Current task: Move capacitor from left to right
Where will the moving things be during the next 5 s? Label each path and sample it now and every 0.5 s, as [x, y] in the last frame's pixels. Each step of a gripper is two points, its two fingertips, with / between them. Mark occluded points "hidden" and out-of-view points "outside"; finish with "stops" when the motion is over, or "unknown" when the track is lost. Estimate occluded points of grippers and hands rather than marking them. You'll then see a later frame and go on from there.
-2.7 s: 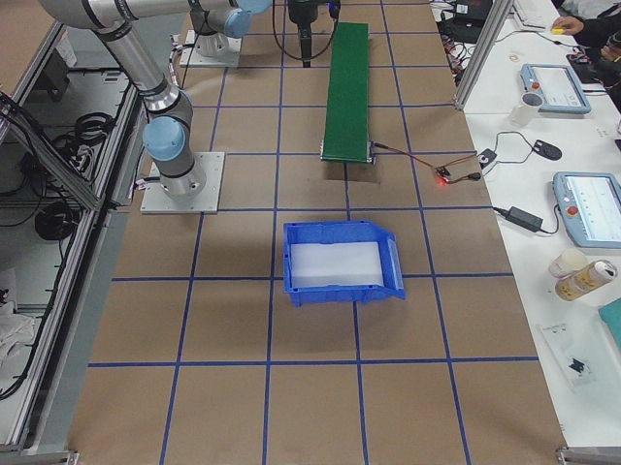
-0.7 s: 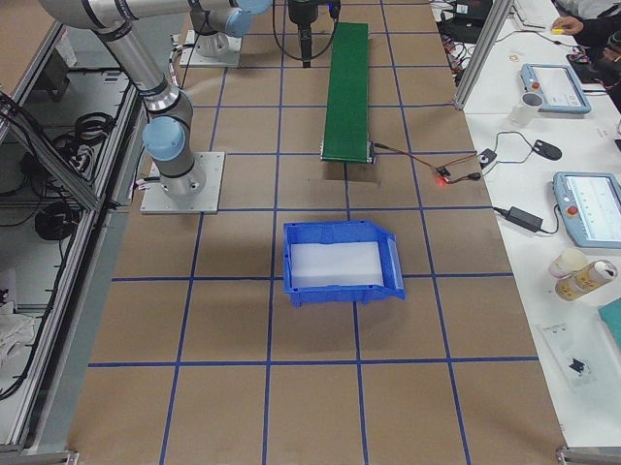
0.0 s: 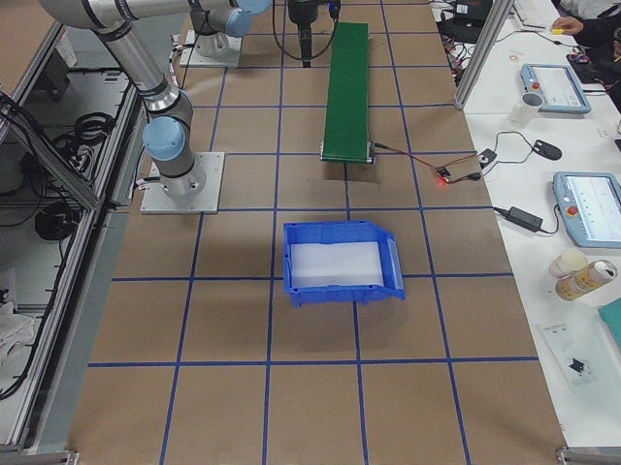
robot's left gripper: outside outside outside outside/[346, 2] [346, 16]/[347, 19] [346, 29]/[346, 32] [351, 29]/[351, 32] [352, 31]/[352, 35] [362, 32]/[362, 38] [359, 26]/[361, 35] [340, 11]/[343, 21]
robot's right gripper: [306, 49]/[307, 68] [306, 49]/[307, 68] [306, 49]/[307, 68] [306, 49]/[307, 68] [306, 49]/[307, 68] [308, 52]/[309, 70] [314, 57]/[316, 76] [321, 71]/[322, 90] [339, 94]/[341, 114] [352, 109]/[356, 128] [357, 115]/[360, 137]

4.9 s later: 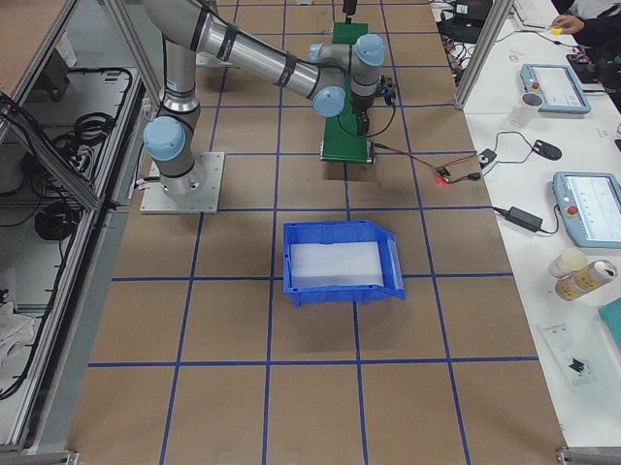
robot's left gripper: [342, 13]/[345, 23] outside/[326, 2] outside stops

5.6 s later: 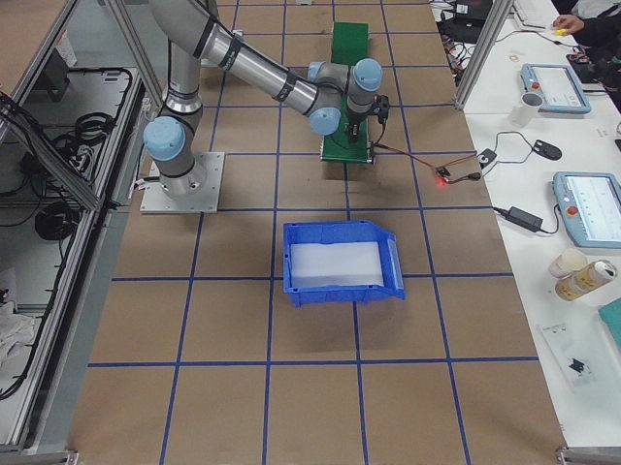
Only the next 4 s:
small dark capacitor: [350, 137] [352, 138] [364, 138] [360, 187] [354, 245] [349, 263] [346, 270] stops
robot's right gripper: [352, 123]/[351, 140] [351, 133]/[351, 142] [359, 135]/[360, 142] [364, 172]/[368, 180] [349, 238]/[353, 248] [339, 262]/[344, 272] [337, 237]/[347, 259] [339, 158]/[348, 184] [334, 93]/[339, 114]

